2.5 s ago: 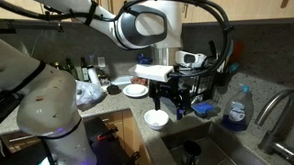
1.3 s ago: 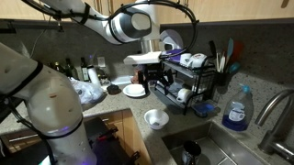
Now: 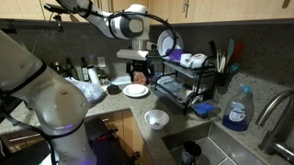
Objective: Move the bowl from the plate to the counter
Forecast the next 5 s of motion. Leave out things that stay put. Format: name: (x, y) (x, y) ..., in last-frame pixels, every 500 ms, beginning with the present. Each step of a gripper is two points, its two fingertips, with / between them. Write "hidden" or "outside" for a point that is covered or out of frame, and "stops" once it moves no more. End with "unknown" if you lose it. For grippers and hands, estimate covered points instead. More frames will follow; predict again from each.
gripper: (148, 84)/(133, 81) (143, 83)/(131, 77) (139, 83)/(130, 75) (134, 82)/(126, 74) (133, 87)/(126, 79) (135, 87)/(129, 80) (137, 89)/(132, 82) (138, 93)/(134, 86) (140, 94)/(137, 87) stops

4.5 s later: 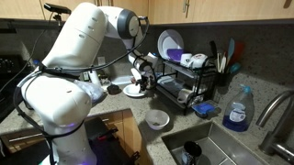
gripper: (140, 92)/(137, 86) (139, 94)/(136, 87) (138, 93)/(137, 90) (139, 91)/(138, 90) (139, 90)/(138, 89) (139, 92)/(138, 90) (140, 93)/(138, 86) (139, 92)/(138, 86) (137, 91)/(137, 88) (137, 89)/(137, 88) (137, 87)/(136, 87)

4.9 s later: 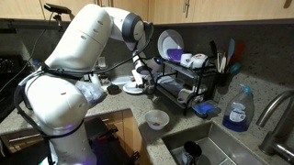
shallow white bowl: (136, 85) (137, 84) (140, 82) (143, 83) (144, 86) (145, 89) (143, 92) (140, 94) (139, 97) (141, 97) (144, 97)
gripper: (137, 88)/(137, 87) (138, 85)/(138, 85) (143, 84)/(142, 83) (146, 87)/(146, 86) (146, 91)/(146, 89) (146, 93)/(146, 92) (145, 97)/(144, 96) (143, 101)/(143, 100) (144, 102)/(144, 101) (148, 104)/(148, 103) (151, 103)/(151, 102)

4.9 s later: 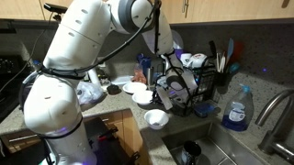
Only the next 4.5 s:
shallow white bowl: (144, 97) (145, 100) (146, 102) stops
gripper: (151, 103)/(150, 102) (152, 106)/(152, 105) (154, 107)/(153, 106) (154, 108)/(154, 107) (154, 109)/(153, 107) (155, 109)/(153, 104) (159, 109)/(153, 98) (158, 101)/(152, 91) (155, 99)/(148, 89) (150, 95)/(143, 86)

